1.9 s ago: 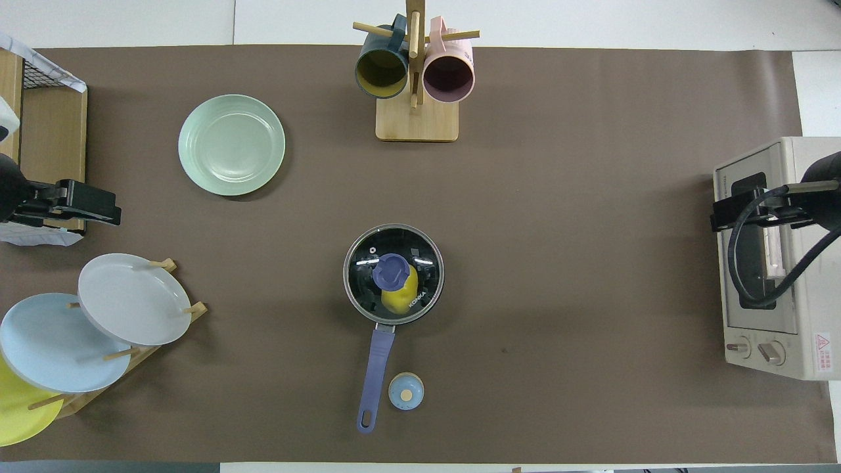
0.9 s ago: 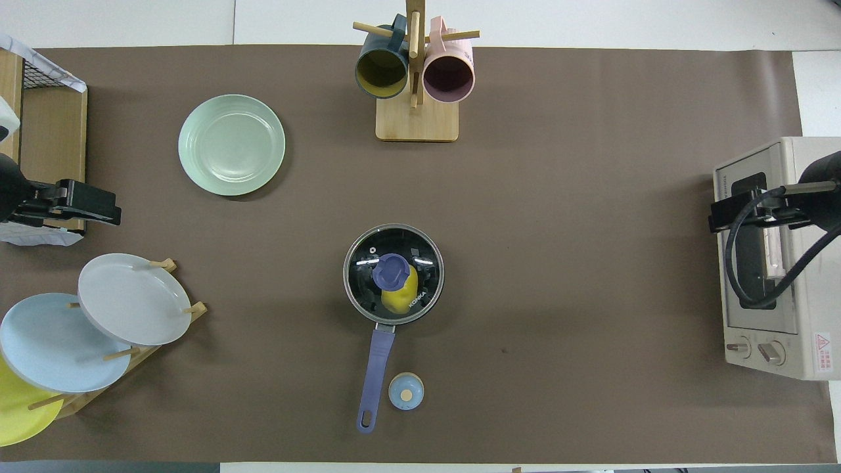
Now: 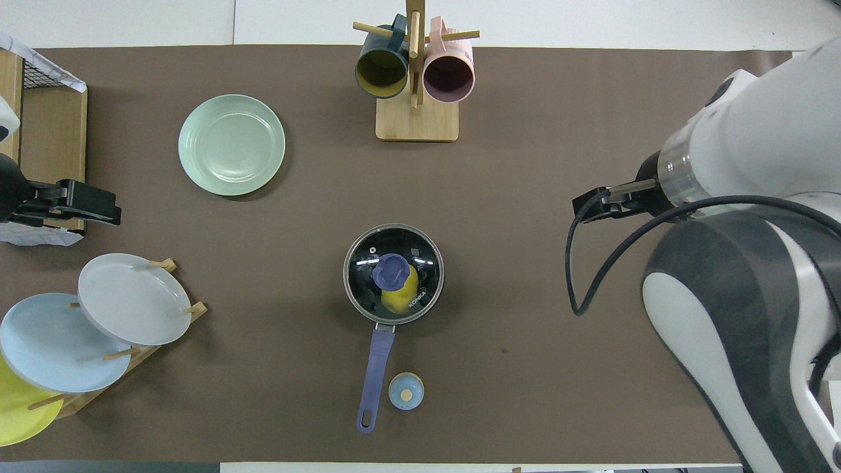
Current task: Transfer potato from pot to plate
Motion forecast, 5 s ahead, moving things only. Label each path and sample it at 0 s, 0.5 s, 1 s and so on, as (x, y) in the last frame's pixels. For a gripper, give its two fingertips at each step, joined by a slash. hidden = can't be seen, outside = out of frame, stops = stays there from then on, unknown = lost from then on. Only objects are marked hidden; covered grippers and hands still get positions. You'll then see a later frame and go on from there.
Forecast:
glass lid with blue knob: (393, 273) (393, 273) (393, 273) hidden (393, 273) (393, 273) (393, 273) (395, 271) (425, 249) (493, 207) (535, 196)
robot's left gripper: (111, 214)/(38, 216) (111, 214)/(38, 216) (111, 214)/(38, 216) (111, 214)/(38, 216) (111, 214)/(38, 216) (115, 215)/(42, 216) (116, 215)/(43, 216) (114, 214)/(41, 216) (123, 211)/(49, 212) (230, 215)/(160, 222) (375, 243)/(318, 250)
robot's right gripper: (654, 203)/(588, 214) (532, 208)/(470, 213) (439, 233)/(377, 237) (410, 244)/(355, 252) (412, 252)/(360, 260) (409, 260)/(362, 268) (405, 262)/(369, 269) (406, 261)/(370, 267) (427, 243)/(390, 251) (519, 189)/(483, 201) (592, 180)/(558, 193)

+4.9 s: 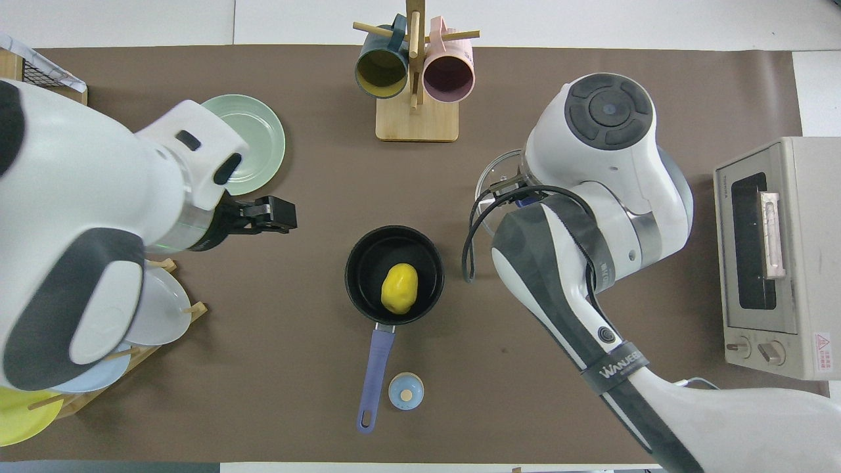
glass lid with blue knob: (523, 196) (591, 196) (620, 205) (624, 216) stops
yellow potato: (399, 288) (399, 288) (399, 288) (399, 288) (399, 288) hidden hidden hidden (357, 248) (274, 185) (227, 147)
robot's left gripper: (358, 242)/(298, 250) (402, 246)/(352, 253) (412, 263)/(364, 273) (417, 270)/(371, 281) (422, 276)/(376, 286) (422, 280)/(377, 290) (415, 281)/(384, 288) (414, 274)/(380, 282) (333, 208)/(293, 219) (225, 145)/(188, 150) (236, 143)/(204, 144)
robot's right gripper: (580, 180)/(546, 194) (632, 183)/(602, 198) (633, 193)/(604, 208) (639, 201)/(610, 216) (649, 194)/(607, 216) (644, 183)/(595, 206) (690, 185)/(628, 206) (756, 207)/(687, 221) (754, 215)/(685, 224) (762, 214)/(692, 222) (770, 214)/(700, 221)

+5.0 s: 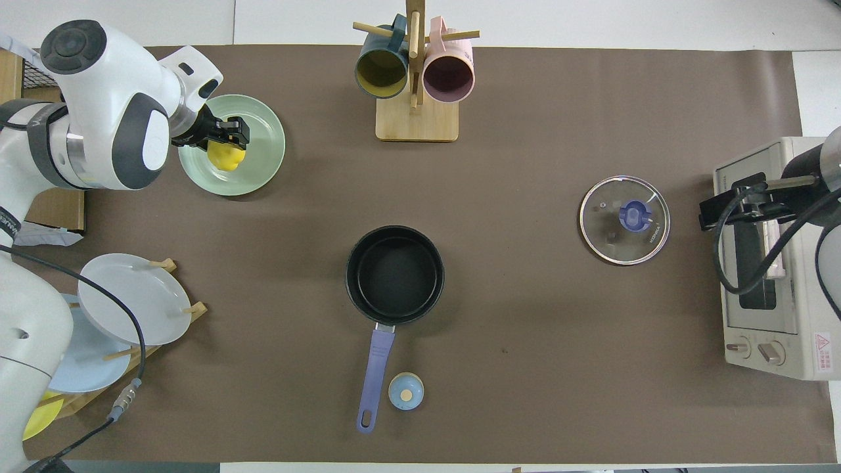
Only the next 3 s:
robot's left gripper: (237, 143)/(204, 144) (238, 146)/(206, 147) (230, 142)/(182, 142) (163, 123)/(101, 124) (90, 171)/(10, 174) (107, 209)/(32, 212) (101, 213)/(26, 217)
robot's right gripper: (770, 214)/(700, 221) (782, 214)/(712, 219) (791, 215)/(720, 218) stops

